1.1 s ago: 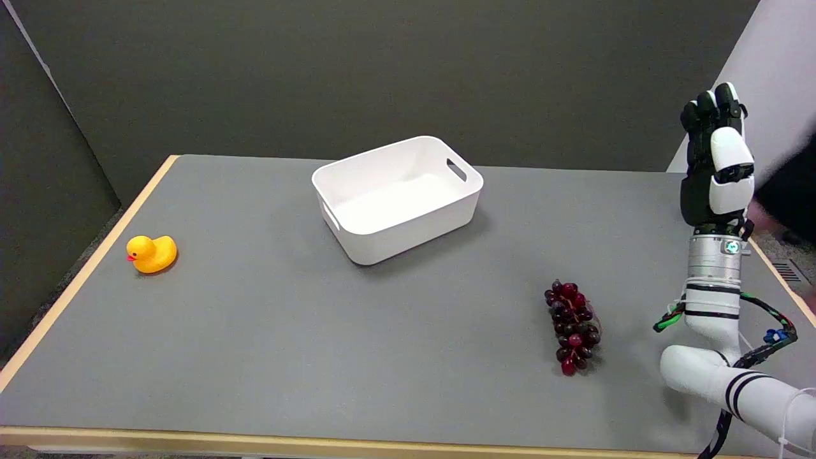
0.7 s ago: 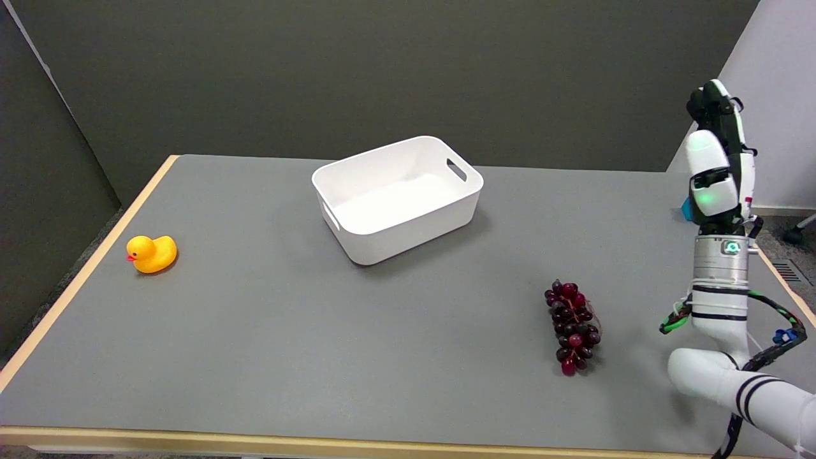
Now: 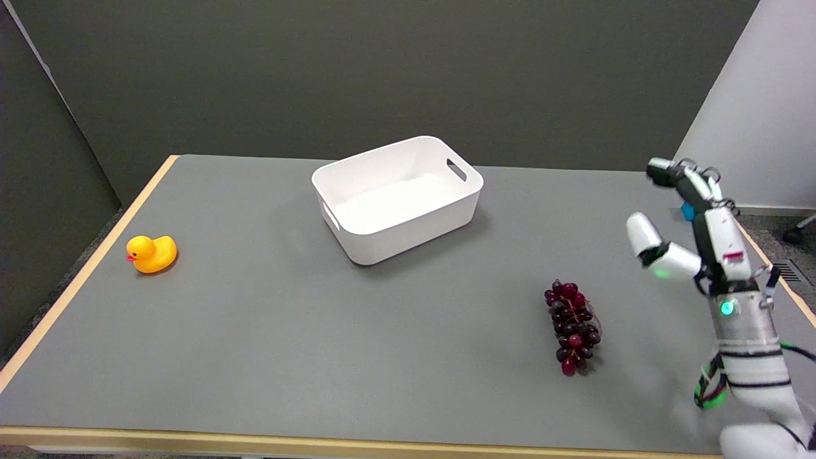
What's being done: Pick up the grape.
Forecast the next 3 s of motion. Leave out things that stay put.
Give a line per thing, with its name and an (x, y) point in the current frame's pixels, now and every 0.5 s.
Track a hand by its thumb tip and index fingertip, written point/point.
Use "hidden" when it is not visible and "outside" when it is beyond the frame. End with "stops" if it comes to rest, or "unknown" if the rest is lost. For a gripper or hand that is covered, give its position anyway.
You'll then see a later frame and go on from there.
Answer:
dark red grape bunch: (573, 326) (573, 326) (573, 326) (573, 326) (573, 326) (570, 324) (562, 311)
white five-fingered robot hand: (635, 218)/(651, 167) (587, 288)/(612, 227) (562, 310)/(593, 242) (556, 311)/(588, 252) (550, 323)/(582, 268) (548, 327)/(574, 284) (550, 319)/(567, 285)

